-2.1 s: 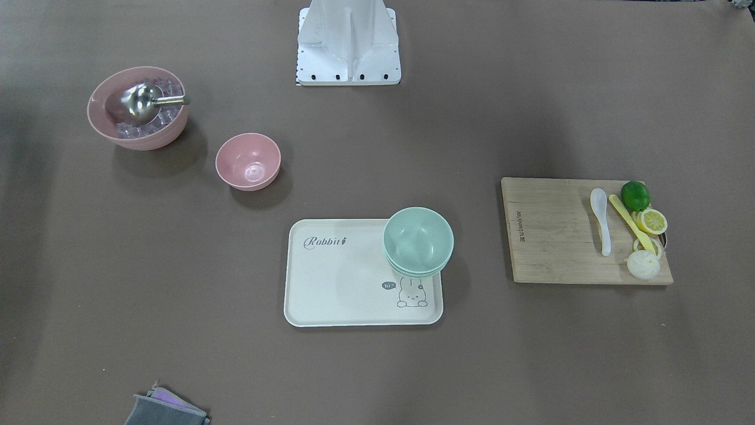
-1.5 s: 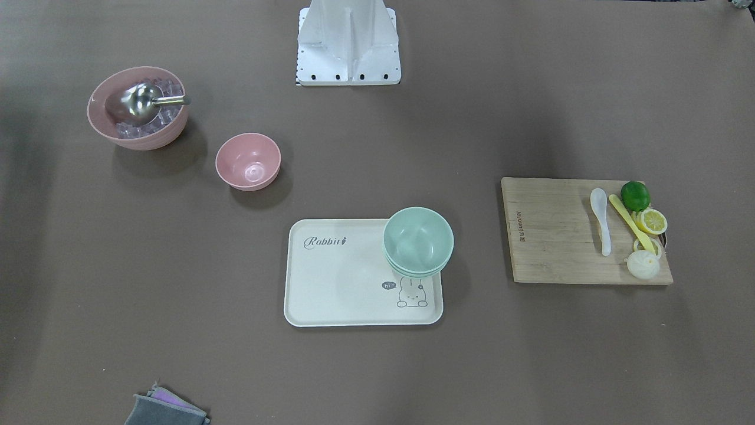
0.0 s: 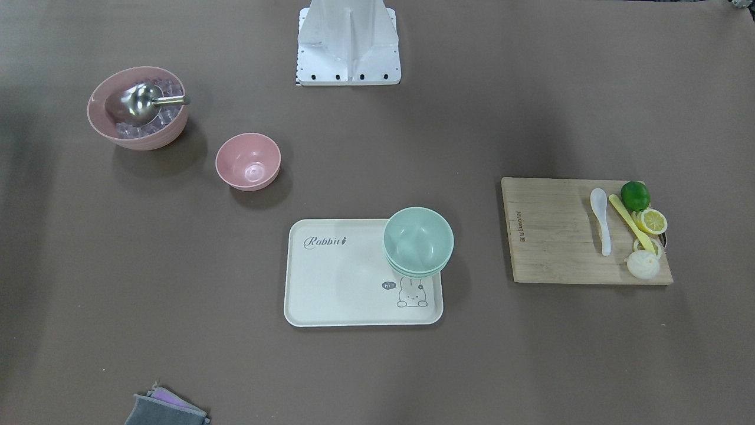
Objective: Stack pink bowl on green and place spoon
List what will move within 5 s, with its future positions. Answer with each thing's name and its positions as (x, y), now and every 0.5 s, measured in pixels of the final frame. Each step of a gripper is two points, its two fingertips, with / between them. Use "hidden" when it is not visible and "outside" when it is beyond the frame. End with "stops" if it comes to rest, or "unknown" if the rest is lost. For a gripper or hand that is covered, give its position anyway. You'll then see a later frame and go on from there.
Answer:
robot's left gripper: outside outside outside outside outside outside outside/(723, 220) (719, 233)/(681, 231) (709, 236)/(671, 235) (706, 236)/(668, 235) (690, 238)/(652, 237)
robot's right gripper: outside outside outside outside (102, 234)/(55, 254) (188, 212)/(147, 236) (237, 192)/(201, 216) (251, 183)/(219, 205) (248, 184)/(229, 197) (233, 185)/(232, 186) (234, 178)/(233, 179)

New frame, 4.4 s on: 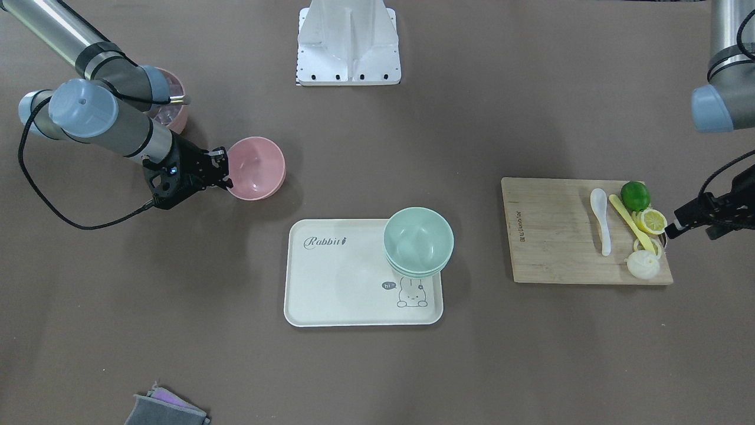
small pink bowl: (254, 168) (256, 168) (259, 168) (266, 174) (276, 187) (284, 194) (291, 197) (299, 200) (301, 200) (304, 199) (330, 203)
robot's left gripper: (706, 236)/(668, 235) (700, 237)/(662, 236) (651, 242)/(612, 241) (636, 243)/(598, 243) (632, 237)/(597, 236) (621, 232)/(589, 231) (618, 230)/(591, 229) (611, 230)/(592, 229) (603, 230)/(593, 229) (596, 226)/(590, 225) (600, 218)/(593, 217)
robot's right gripper: (234, 187)/(233, 188) (234, 179)/(232, 180) (234, 181)/(232, 182) (241, 189)/(240, 190) (247, 201)/(246, 201) (254, 208)/(253, 208) (263, 211)/(261, 212) (267, 211)/(266, 211) (269, 210)/(267, 210) (271, 208)/(269, 208) (295, 212)/(293, 212)

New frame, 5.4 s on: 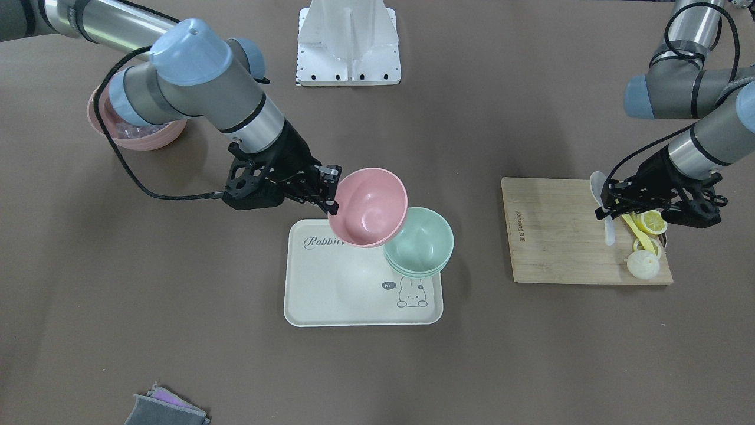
small pink bowl: (368, 207) (396, 218) (414, 226) (416, 226) (418, 226) (421, 227) (424, 229) (423, 230) (421, 230) stops
white spoon: (603, 204) (604, 205) (604, 205) (604, 205) (604, 206) (605, 207) (605, 208) (605, 208) (604, 209) (593, 213) (552, 222)
robot's left gripper: (604, 217)/(597, 216) (605, 218)/(598, 217) (605, 218)/(598, 217) (605, 219)/(599, 218) (606, 219)/(599, 218) (605, 220)/(599, 219) (606, 221)/(599, 220) (605, 221)/(599, 220) (604, 221)/(598, 220) (602, 223)/(595, 222) (535, 235)/(528, 234)
robot's right gripper: (337, 215)/(335, 215) (376, 230)/(374, 230) (384, 233)/(382, 233) (385, 233)/(383, 233) (388, 232)/(386, 232) (394, 237)/(393, 237) (396, 237)/(394, 237) (393, 237)/(391, 237) (393, 235)/(388, 236) (407, 230)/(372, 233) (385, 232)/(342, 235)

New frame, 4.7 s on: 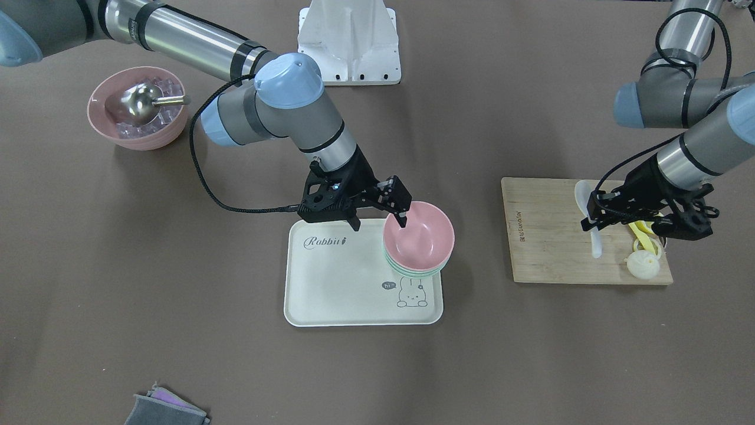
white spoon: (589, 215) (532, 226) (475, 236) (432, 245) (429, 248) (425, 250) stops
robot's left gripper: (589, 228)/(583, 227) (504, 236)/(497, 236) (445, 255)/(437, 254) (442, 259)/(426, 256) (490, 237)/(450, 229) (646, 249)/(602, 241) outside/(728, 233) outside outside outside outside
robot's right gripper: (405, 229)/(364, 232) (367, 234)/(325, 236) (309, 238)/(267, 242) (288, 244)/(247, 246) (257, 252)/(217, 251) (169, 266)/(125, 262) (44, 241)/outside outside outside stops

